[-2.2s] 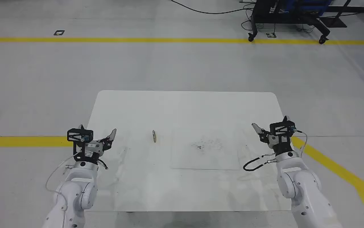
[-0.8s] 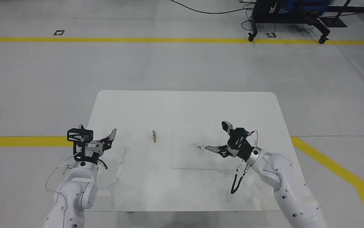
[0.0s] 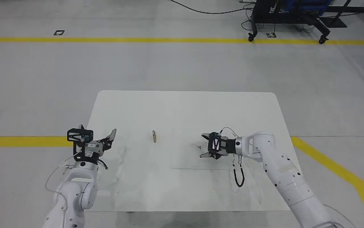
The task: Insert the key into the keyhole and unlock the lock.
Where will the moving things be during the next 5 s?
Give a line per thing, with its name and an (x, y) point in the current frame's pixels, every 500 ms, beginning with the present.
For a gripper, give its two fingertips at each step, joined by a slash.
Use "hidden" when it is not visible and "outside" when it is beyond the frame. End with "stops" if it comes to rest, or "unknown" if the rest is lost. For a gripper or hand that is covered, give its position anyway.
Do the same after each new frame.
small silver key: (199, 147) (199, 147) (199, 146) (198, 145) (190, 143) (189, 145) (189, 145) (187, 143) (185, 141) (183, 140) (180, 140)
robot's left gripper: (82, 127)/(119, 131) (82, 127)/(119, 131) (82, 127)/(119, 131) (82, 127)/(119, 131) (82, 127)/(119, 131) (93, 122)/(126, 127) (146, 117)/(137, 115) (154, 122)/(146, 120) (172, 132)/(162, 144) (181, 143)/(179, 147) (177, 143)/(177, 143)
robot's right gripper: (201, 158)/(204, 133) (198, 153)/(199, 142) (198, 145)/(198, 145) (199, 145)/(199, 145) (189, 142)/(189, 142) (189, 143)/(189, 143) (189, 143)/(189, 143) (189, 144)/(189, 143) (187, 140)/(187, 140) (185, 135)/(185, 135) (182, 138)/(182, 138)

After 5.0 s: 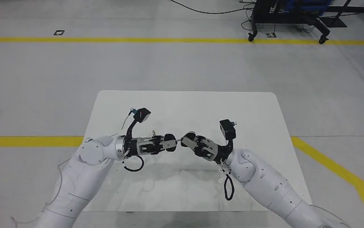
small silver key: (180, 140) (178, 141) (176, 142) (170, 130) (170, 128) (174, 140) (179, 154) (179, 154) (179, 153) (204, 140) (212, 138)
robot's left gripper: (177, 143)/(177, 143) (177, 140)/(176, 144) (177, 144)/(177, 144) (166, 125)/(166, 126) (166, 125)/(166, 125) (179, 152)/(179, 153) (180, 153)/(180, 153) (180, 152)/(180, 153) (180, 153)/(180, 154) (174, 144)/(177, 164) (174, 144)/(177, 164)
robot's right gripper: (182, 138)/(182, 138) (180, 140)/(180, 140) (178, 141)/(178, 141) (179, 149)/(177, 135) (184, 156)/(179, 132) (188, 158)/(186, 142) (182, 162)/(181, 156) (179, 159)/(178, 156) (177, 155)/(177, 155) (203, 141)/(203, 141) (212, 139)/(211, 139)

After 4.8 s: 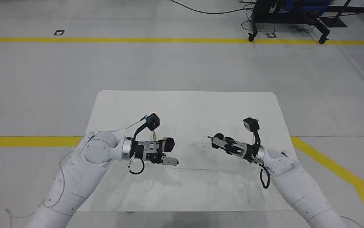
brass padlock: (154, 136) (154, 136) (154, 136) (154, 136) (154, 136) (154, 136) (154, 136) (155, 136) (156, 136) (159, 131) (162, 125)
robot's left gripper: (174, 144)/(177, 164) (174, 144)/(177, 164) (174, 144)/(177, 164) (157, 134)/(168, 153) (133, 135)/(158, 147) (145, 131)/(165, 141) (151, 132)/(162, 137) (155, 134)/(163, 138) (154, 135)/(159, 137) (155, 133)/(159, 135) (158, 133)/(158, 134)

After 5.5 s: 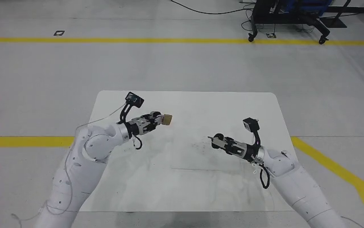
small silver key: (212, 138) (212, 138) (189, 131) (189, 130) (190, 130) (189, 130) (185, 129) (182, 125) (182, 121) stops
brass padlock: (164, 119) (160, 125) (156, 112) (165, 117) (170, 113) (174, 110) stops
robot's left gripper: (164, 117)/(164, 117) (163, 120)/(163, 120) (161, 105)/(161, 105) (169, 112)/(169, 112) (176, 113)/(176, 113) (177, 102)/(177, 102) (180, 106)/(180, 106) (178, 106)/(178, 105) stops
robot's right gripper: (212, 139)/(212, 139) (212, 139)/(212, 139) (189, 133)/(189, 132) (189, 131)/(189, 131) (197, 134)/(197, 134) (188, 133)/(188, 133) (186, 134)/(186, 134) (182, 126)/(182, 126) (181, 121)/(181, 121) (180, 120)/(180, 120) (181, 118)/(181, 118)

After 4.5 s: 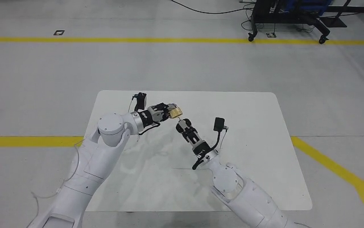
small silver key: (181, 120) (182, 118) (181, 118) (181, 118) (182, 118) (183, 119) (183, 119) (183, 118) (184, 117) (184, 116) (182, 113)
robot's right gripper: (180, 120)/(180, 120) (181, 118)/(181, 118) (180, 118)/(180, 119) (180, 118)/(180, 118) (183, 119)/(183, 119) (182, 119)/(182, 119) (182, 119)/(182, 119) (183, 118)/(183, 118) (183, 117)/(183, 117) (186, 114)/(189, 125) (205, 106)/(201, 117)

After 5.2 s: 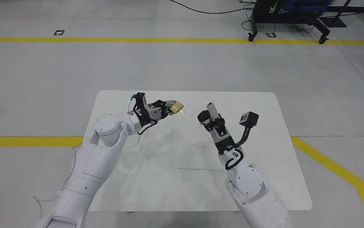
small silver key: (181, 111) (183, 114) (183, 116) (183, 116) (182, 116) (181, 117) (183, 118) (184, 119) (185, 118) (186, 116) (187, 115)
brass padlock: (175, 107) (179, 111) (178, 113) (177, 112) (177, 111) (176, 112) (178, 112) (180, 112) (181, 111) stops
robot's left gripper: (176, 103)/(176, 102) (181, 107)/(181, 106) (184, 109)/(184, 109) (183, 109)/(183, 108) (182, 107)/(182, 107) (182, 108)/(182, 108) (182, 102)/(182, 102) (185, 106)/(185, 106) stops
robot's right gripper: (211, 104)/(203, 113) (196, 111)/(196, 112) (184, 114)/(184, 114) (185, 112)/(185, 112) (184, 116)/(184, 116) (181, 117)/(181, 117) (185, 120)/(181, 128) (185, 119)/(180, 127) (183, 119)/(181, 123) (183, 118)/(183, 119) (188, 114)/(188, 114)

